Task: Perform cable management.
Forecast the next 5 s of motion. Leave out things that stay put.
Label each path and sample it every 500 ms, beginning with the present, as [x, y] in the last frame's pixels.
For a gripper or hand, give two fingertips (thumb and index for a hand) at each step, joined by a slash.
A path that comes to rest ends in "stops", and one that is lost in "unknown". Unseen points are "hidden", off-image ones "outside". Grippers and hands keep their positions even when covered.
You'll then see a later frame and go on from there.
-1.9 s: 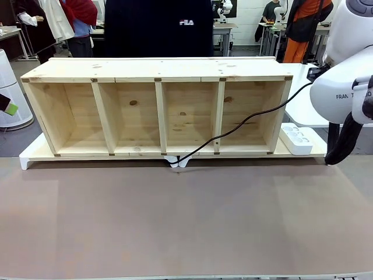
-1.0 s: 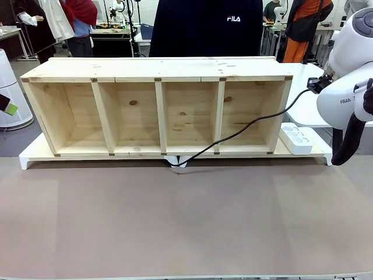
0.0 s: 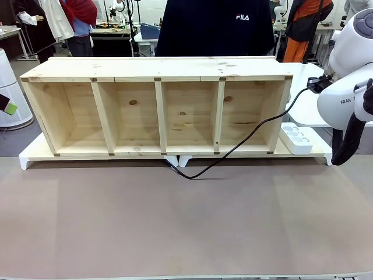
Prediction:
black power cable with plug: [240, 144] [240, 145] [240, 145] [240, 146] [240, 146] [245, 150] [247, 151] [249, 150] [251, 149] [253, 148] [252, 145]
human hand: outside [293, 103]/[300, 106] [308, 104]/[317, 109] [315, 113]/[322, 120] [314, 113]/[322, 119] [316, 117]/[325, 124] [321, 106]/[329, 110] [317, 106]/[325, 110] [313, 107]/[322, 110] stops
robot's right gripper: [327, 97]/[323, 97] [327, 97]/[323, 97] [328, 98]/[323, 97] [328, 98]/[323, 97] [331, 98]/[320, 97] [340, 99]/[313, 95] [344, 96]/[312, 93] stops

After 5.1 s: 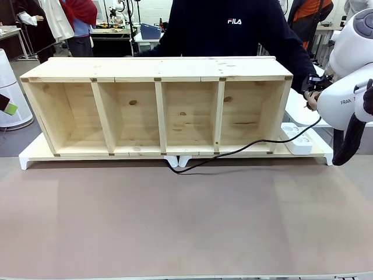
black power cable with plug: [252, 144] [250, 161] [241, 186] [236, 191] [236, 190] stops
white power strip: [295, 138] [295, 138] [295, 138] [295, 138] [295, 138] [295, 138] [295, 138] [294, 138] [288, 138] [286, 137] [286, 136]
human hand: [311, 107]/[319, 110] [313, 111]/[318, 113] [306, 107]/[312, 113] [298, 102]/[301, 111] [289, 109]/[293, 114] [287, 121]/[294, 125] [286, 121]/[294, 126] [286, 120]/[295, 124] [294, 115]/[303, 117] [290, 134]/[301, 136] [286, 123]/[299, 132]

